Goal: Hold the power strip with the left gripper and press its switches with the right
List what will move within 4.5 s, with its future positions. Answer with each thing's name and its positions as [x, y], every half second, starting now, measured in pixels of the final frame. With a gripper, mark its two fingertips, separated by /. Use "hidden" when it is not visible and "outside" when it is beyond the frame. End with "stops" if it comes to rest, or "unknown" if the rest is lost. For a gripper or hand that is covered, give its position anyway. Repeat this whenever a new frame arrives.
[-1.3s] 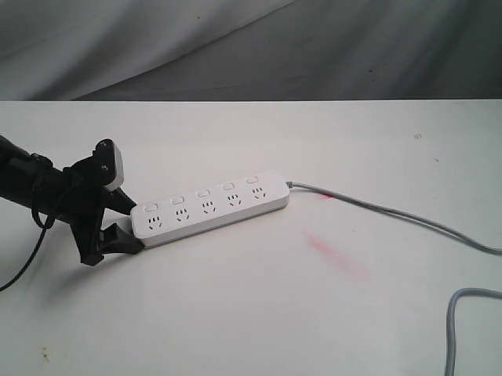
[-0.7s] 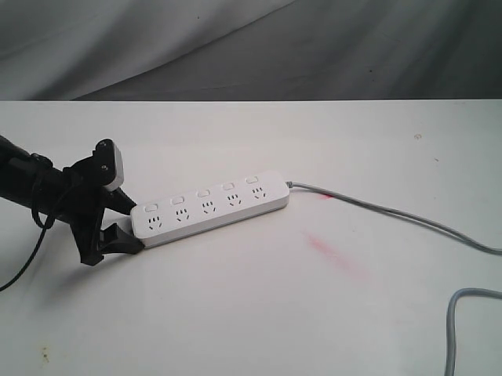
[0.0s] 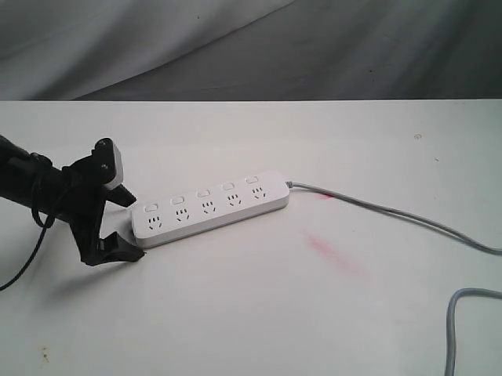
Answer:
robot's left gripper: [134, 203]/[142, 256] [61, 49]/[107, 114] [50, 103]/[51, 104] [38, 105]/[38, 106] outside outside outside outside outside outside

